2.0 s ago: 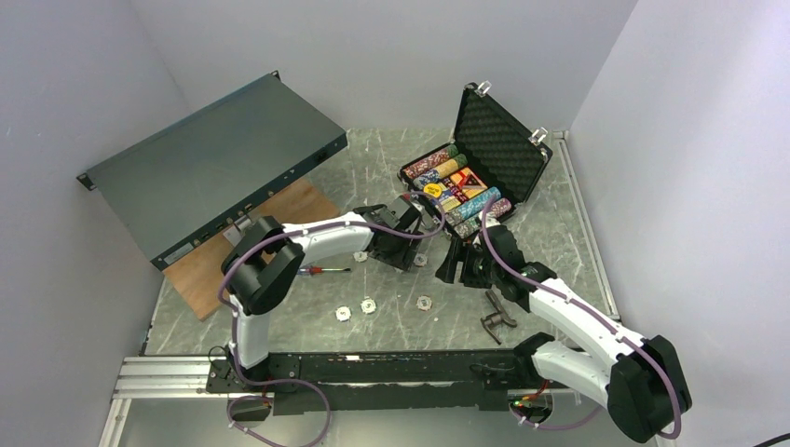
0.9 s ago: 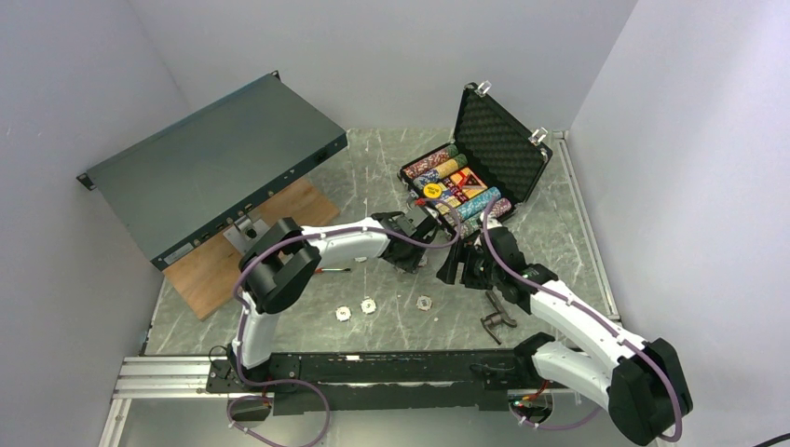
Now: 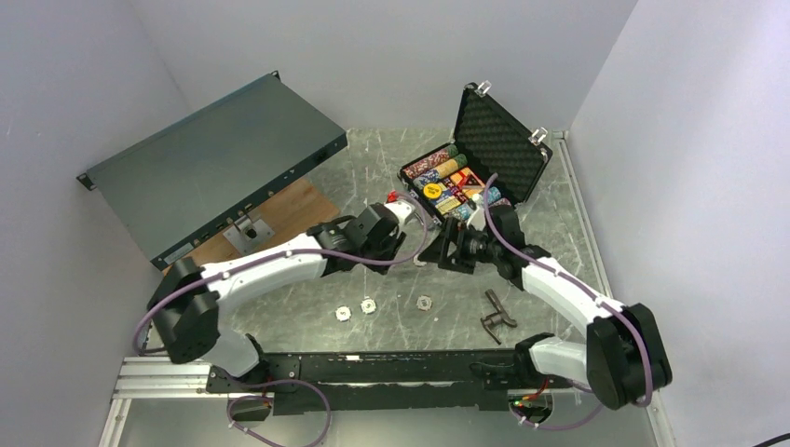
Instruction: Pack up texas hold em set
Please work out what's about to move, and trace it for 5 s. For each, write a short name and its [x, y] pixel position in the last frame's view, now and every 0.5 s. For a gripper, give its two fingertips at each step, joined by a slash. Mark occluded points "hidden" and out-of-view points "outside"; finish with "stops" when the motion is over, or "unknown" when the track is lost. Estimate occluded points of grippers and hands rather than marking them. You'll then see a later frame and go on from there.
robot's left gripper: [380, 255]/[391, 262] [373, 258]/[383, 267] [380, 259]/[390, 269] [382, 266]/[391, 276] [374, 259]/[396, 281] [341, 218]/[373, 247] [320, 228]/[353, 257] [323, 229]/[355, 258] [324, 229]/[356, 257] stops
robot's right gripper: [419, 256]/[438, 264] [390, 234]/[403, 238] [384, 258]/[393, 260] [381, 272]/[384, 273] [392, 273]/[392, 273] [447, 208]/[448, 208] [457, 211]/[457, 211] [452, 217]/[453, 216] [449, 217]/[457, 214] [451, 216]/[452, 216] [448, 216]/[450, 215]

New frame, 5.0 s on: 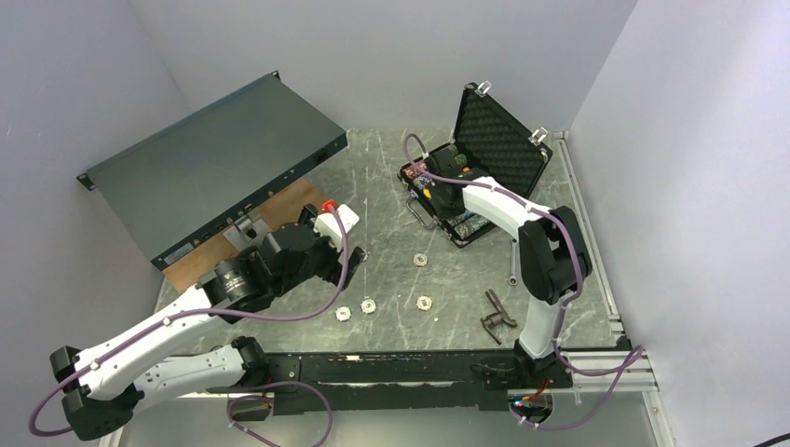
robot's left gripper: [330, 231]/[361, 259] [352, 245]/[381, 268] [353, 247]/[385, 258] [352, 253]/[378, 260] [358, 253]/[373, 258] [361, 255]/[372, 258] [381, 243]/[392, 251] [382, 252]/[390, 263] [384, 261]/[393, 272] [387, 267]/[392, 273] [373, 227]/[397, 260]
robot's right gripper: [445, 216]/[450, 214] [434, 239]/[451, 236] [428, 260]/[444, 258] [427, 266]/[443, 265] [426, 266]/[441, 265] [422, 266]/[437, 266] [421, 248]/[438, 254] [395, 252]/[405, 256] [383, 266]/[388, 269] [385, 271]/[385, 271] [426, 235]/[426, 235]

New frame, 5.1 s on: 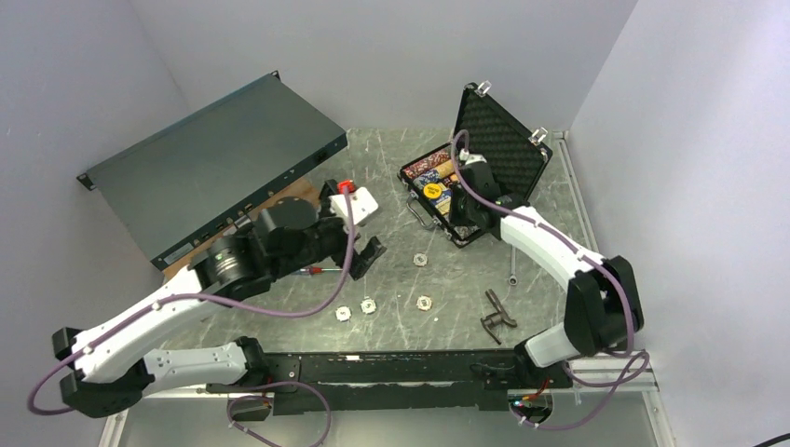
robot's left gripper: [359, 211]/[386, 248] [336, 225]/[364, 259] [336, 224]/[364, 258] [337, 224]/[365, 258] [339, 225]/[366, 259] [340, 226]/[367, 260] [342, 227]/[369, 261] stops

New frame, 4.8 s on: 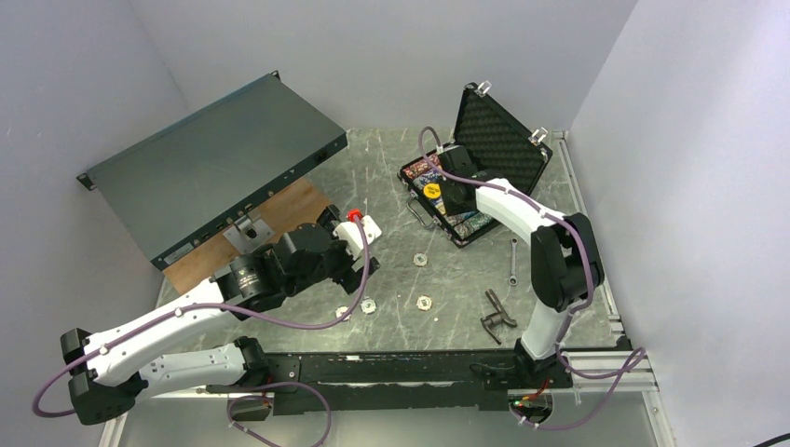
robot's left gripper: [346, 230]/[371, 264] [346, 230]/[372, 264] [346, 230]/[372, 264] [346, 230]/[372, 264] [347, 230]/[373, 264] [362, 238]/[387, 270] [351, 247]/[382, 272] [373, 267]/[404, 285] [411, 293]/[438, 311] [414, 298]/[436, 314] [414, 299]/[430, 310]
robot's right gripper: [452, 211]/[460, 209] [452, 213]/[459, 211] [443, 215]/[458, 211] [448, 220]/[460, 216] [440, 218]/[466, 212] [428, 259]/[455, 258] [416, 263]/[443, 257] [469, 243]/[498, 252] [486, 241]/[516, 252] [485, 246]/[515, 256] [483, 248]/[513, 258]

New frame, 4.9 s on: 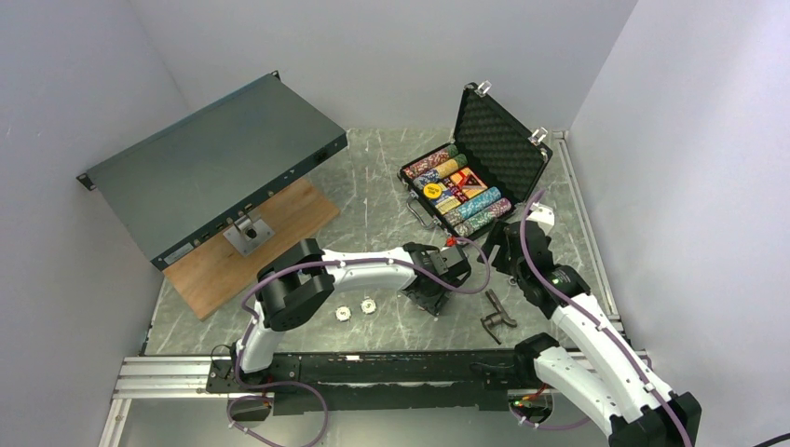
robot's left gripper: [414, 299]/[432, 312] [415, 298]/[431, 310] [417, 298]/[430, 308] [419, 298]/[429, 307] [402, 292]/[412, 300] [384, 261]/[395, 271] [377, 255]/[387, 266] [379, 258]/[389, 269] [383, 258]/[392, 269] [374, 249]/[396, 274] [320, 224]/[354, 254]
robot's right gripper: [483, 247]/[513, 257] [482, 250]/[511, 259] [480, 251]/[510, 260] [479, 251]/[509, 260] [478, 250]/[508, 260] [449, 231]/[475, 235] [390, 244]/[401, 242] [380, 254]/[391, 253] [380, 264]/[385, 264] [388, 260]/[388, 260] [412, 186]/[413, 186]

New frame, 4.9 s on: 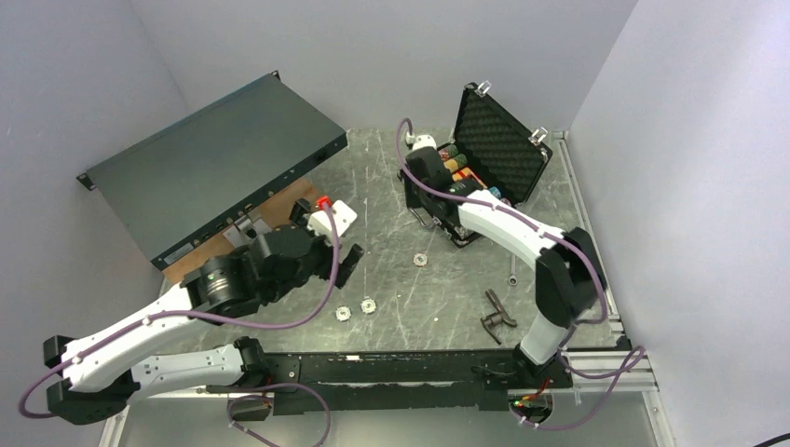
robot's left gripper: [324, 223]/[358, 253] [317, 236]/[348, 266] [321, 237]/[351, 267] [323, 236]/[353, 266] [325, 236]/[354, 266] [326, 237]/[355, 266] [326, 236]/[356, 265] [329, 238]/[358, 267] [345, 244]/[373, 269] [400, 245]/[430, 261] [410, 253]/[436, 268]
robot's right gripper: [411, 195]/[411, 194] [419, 166]/[420, 166] [414, 165]/[414, 164] [412, 172]/[414, 171] [412, 172]/[416, 170] [407, 160]/[411, 158] [410, 166]/[411, 165] [410, 162]/[415, 160] [420, 203]/[444, 201] [462, 243]/[493, 253] [473, 247]/[505, 258]

